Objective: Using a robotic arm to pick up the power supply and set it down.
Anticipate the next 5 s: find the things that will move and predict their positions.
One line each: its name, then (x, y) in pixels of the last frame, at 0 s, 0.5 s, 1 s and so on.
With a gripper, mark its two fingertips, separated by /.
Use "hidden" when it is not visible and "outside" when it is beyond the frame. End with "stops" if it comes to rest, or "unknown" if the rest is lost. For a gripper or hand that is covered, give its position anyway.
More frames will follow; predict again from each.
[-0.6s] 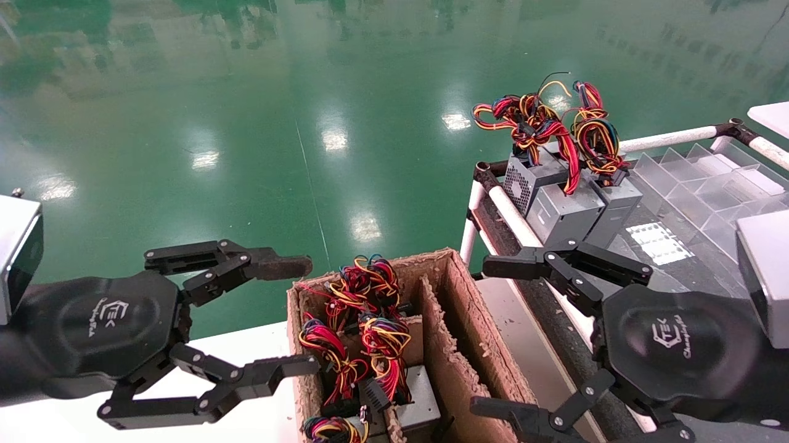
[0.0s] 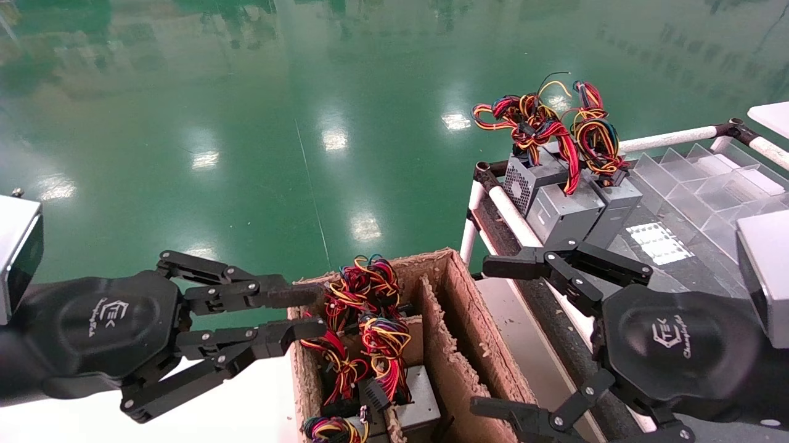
gray power supply with colored cables: (402, 385) (402, 385) (402, 385) (402, 385) (402, 385) (402, 385) (403, 386) (406, 386) (408, 375) (444, 330) (523, 253)
robot's left gripper: (322, 334)/(321, 288) (325, 315)/(324, 304) (325, 314)/(325, 306) (323, 327)/(323, 294) (313, 359)/(313, 270) (300, 381)/(302, 256) stops
robot's right gripper: (476, 403)/(482, 292) (476, 403)/(482, 292) (476, 403)/(482, 292) (468, 396)/(478, 294) (413, 372)/(434, 304) (372, 360)/(396, 305) (371, 346)/(391, 308) (378, 339)/(387, 322) (386, 327)/(390, 320) (424, 240)/(428, 234) (535, 88)/(540, 83)

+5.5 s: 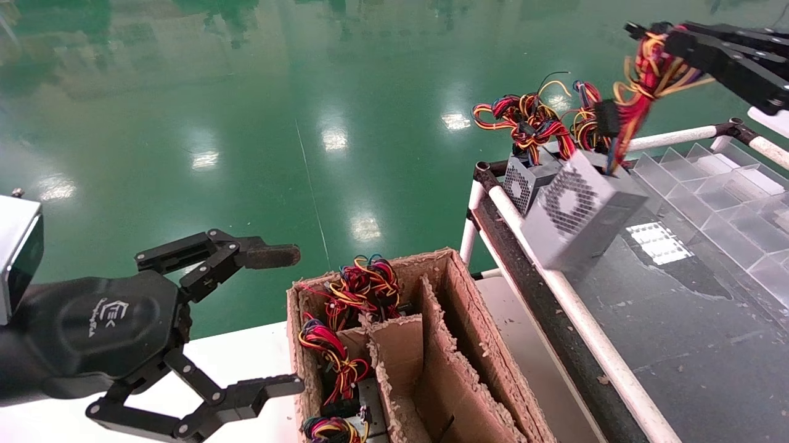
gray power supply with colored cables: (602, 176) (664, 199) (690, 220) (686, 209) (662, 194) (632, 180) stops
robot's right gripper: (660, 53)/(665, 49) (734, 82)/(739, 78) (749, 113)/(755, 110) (724, 113)/(730, 110) (682, 93)/(688, 90) (648, 90)/(654, 87) (645, 98)/(651, 94) (643, 97)/(657, 90) (644, 80)/(675, 63) (613, 95)/(654, 64) (567, 141)/(603, 98)

